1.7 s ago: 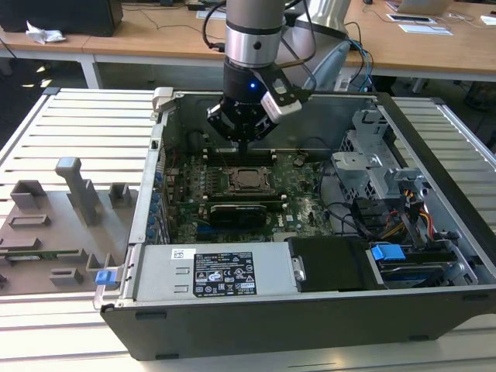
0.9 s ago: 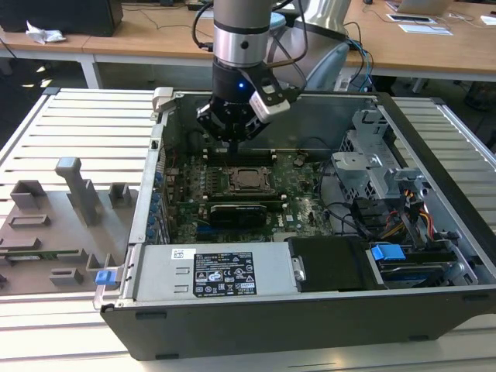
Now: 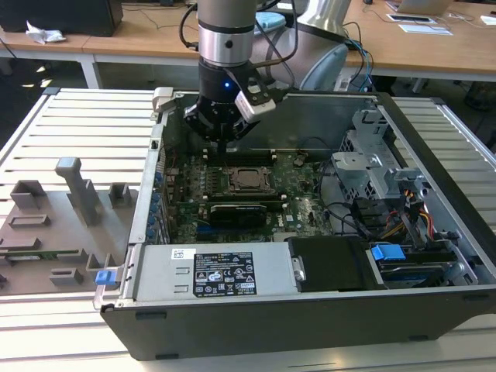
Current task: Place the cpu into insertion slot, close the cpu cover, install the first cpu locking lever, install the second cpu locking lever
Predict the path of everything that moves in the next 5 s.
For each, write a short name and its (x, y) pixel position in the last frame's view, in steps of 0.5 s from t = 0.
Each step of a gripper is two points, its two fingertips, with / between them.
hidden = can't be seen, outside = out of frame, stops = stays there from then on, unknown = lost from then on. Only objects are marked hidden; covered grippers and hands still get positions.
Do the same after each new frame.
thin metal cpu locking lever: (222, 157) (222, 157) (222, 157) (222, 157) (222, 157) (222, 157) (224, 157) (227, 156) (229, 155) (237, 158) (245, 160)
gripper: (222, 158)/(221, 158) (218, 158)/(218, 158) (216, 156)/(216, 156) (214, 152)/(213, 152) (211, 149)/(210, 149) (209, 148)/(209, 148) (213, 147)/(213, 147) (218, 147)/(218, 147) (227, 147)/(226, 147) (234, 148)/(233, 148) (238, 148)/(238, 148)

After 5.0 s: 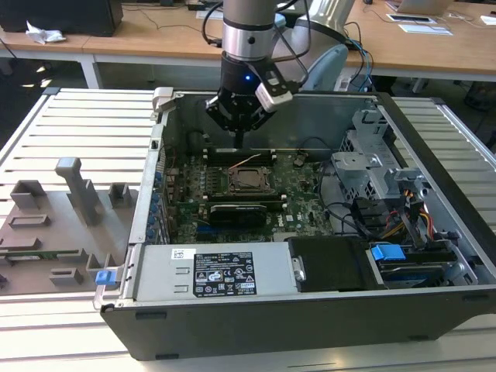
gripper: (238, 148)/(238, 148) (238, 149)/(238, 149) (238, 149)/(238, 149) (238, 149)/(238, 149) (238, 149)/(238, 149) (238, 151)/(237, 151) (237, 155)/(237, 155) (238, 157)/(238, 157) (241, 158)/(240, 158) (245, 159)/(245, 159) (249, 160)/(249, 160)

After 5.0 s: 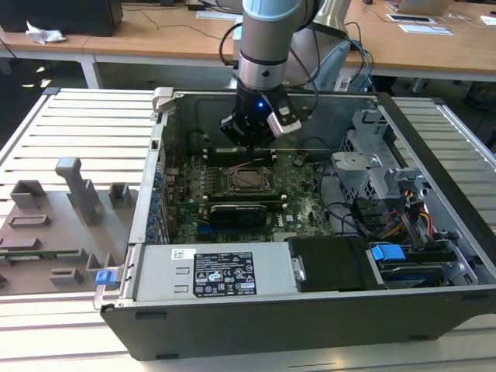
gripper: (249, 160)/(249, 160) (253, 162)/(253, 162) (253, 163)/(253, 163) (254, 164)/(253, 164) (254, 166)/(253, 166) (254, 167)/(254, 167) (255, 164)/(255, 164) (255, 165)/(255, 165) (256, 171)/(256, 171) (256, 174)/(256, 174) (257, 175)/(256, 175)

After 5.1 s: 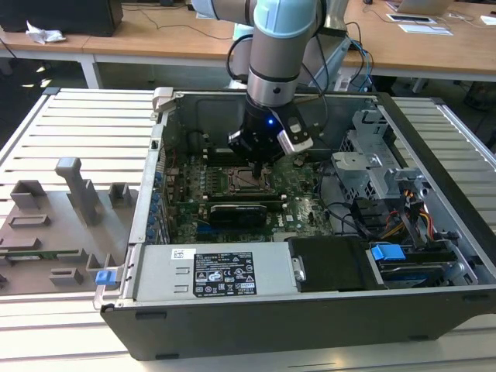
gripper: (257, 175)/(256, 175) (257, 176)/(256, 176) (257, 176)/(257, 176) (258, 172)/(257, 172) (258, 168)/(258, 168) (259, 164)/(258, 164) (259, 163)/(259, 163) (259, 163)/(259, 163) (259, 163)/(259, 163) (264, 163)/(264, 163) (278, 163)/(277, 163)

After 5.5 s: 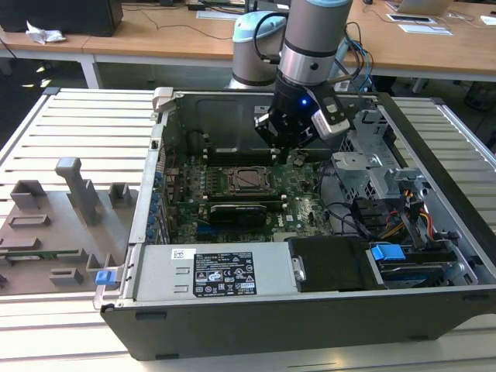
gripper: (281, 163)/(281, 163) (282, 164)/(281, 164) (282, 168)/(282, 168) (283, 171)/(283, 171) (284, 174)/(283, 174) (284, 177)/(284, 177) (285, 179)/(284, 179) (285, 181)/(285, 181) (285, 182)/(285, 182) (284, 178)/(284, 178) (279, 174)/(279, 174)

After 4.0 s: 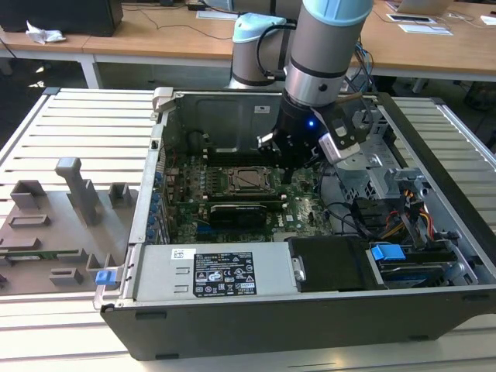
gripper: (285, 182)/(285, 182) (284, 178)/(284, 178) (279, 174)/(279, 174) (271, 175)/(271, 175) (265, 176)/(264, 176) (263, 178)/(263, 178) (262, 181)/(261, 181) (258, 184)/(258, 184) (260, 184)/(259, 184) (266, 185)/(266, 185) (265, 188)/(265, 188)

